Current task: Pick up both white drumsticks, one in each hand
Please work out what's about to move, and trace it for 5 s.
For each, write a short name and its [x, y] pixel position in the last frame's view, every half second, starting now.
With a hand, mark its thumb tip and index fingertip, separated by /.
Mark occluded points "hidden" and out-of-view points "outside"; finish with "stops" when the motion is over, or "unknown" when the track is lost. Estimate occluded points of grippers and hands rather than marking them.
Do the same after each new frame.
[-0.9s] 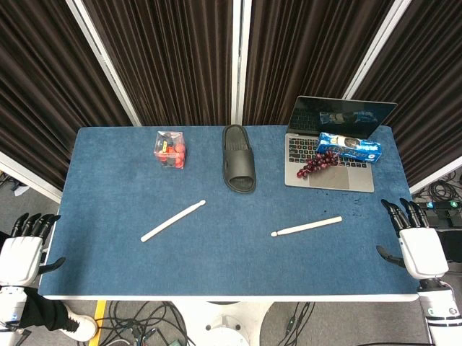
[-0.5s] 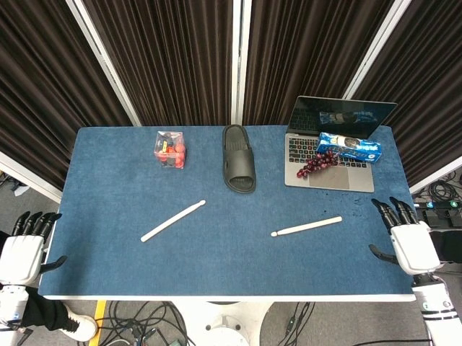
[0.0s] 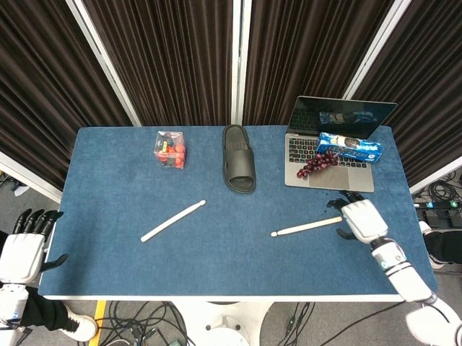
white drumstick: [307, 226] [307, 226] [307, 226] [306, 224] [307, 219] [329, 195] [339, 192] [340, 194] [340, 196] [340, 197] [343, 200]
left robot hand: [68, 255]/[63, 213] [69, 257]/[64, 214] [69, 257]/[64, 215] [69, 257]/[65, 215] [83, 247]/[83, 208] [119, 237]/[120, 211] [147, 240]/[148, 218] [158, 239]/[152, 223] stops
right robot hand: [337, 230]/[328, 205] [331, 228]/[321, 210] [329, 226]/[323, 214] [328, 226]/[322, 215] [330, 224]/[325, 214] [353, 203]/[351, 193] [363, 201]/[362, 190] [363, 203]/[363, 193] [363, 205]/[362, 194] [362, 206]/[362, 197] [365, 211]/[365, 201]

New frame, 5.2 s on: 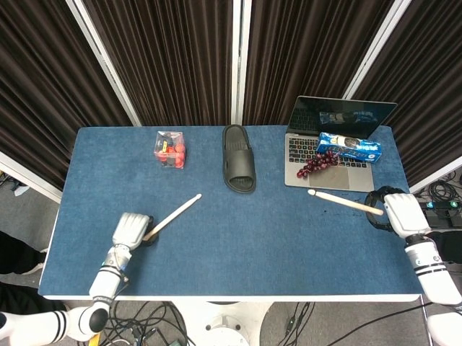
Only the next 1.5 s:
white drumstick: [172, 218] [180, 205] [196, 202] [227, 213]
white drumstick: [346, 202] [333, 215] [295, 226] [246, 226]
left robot hand: [155, 237]/[152, 224] [159, 228]/[155, 216] [172, 230]/[170, 218] [200, 233]/[196, 223]
right robot hand: [367, 214]/[367, 204] [354, 226]/[354, 216] [315, 236]/[315, 225] [266, 234]/[263, 224]

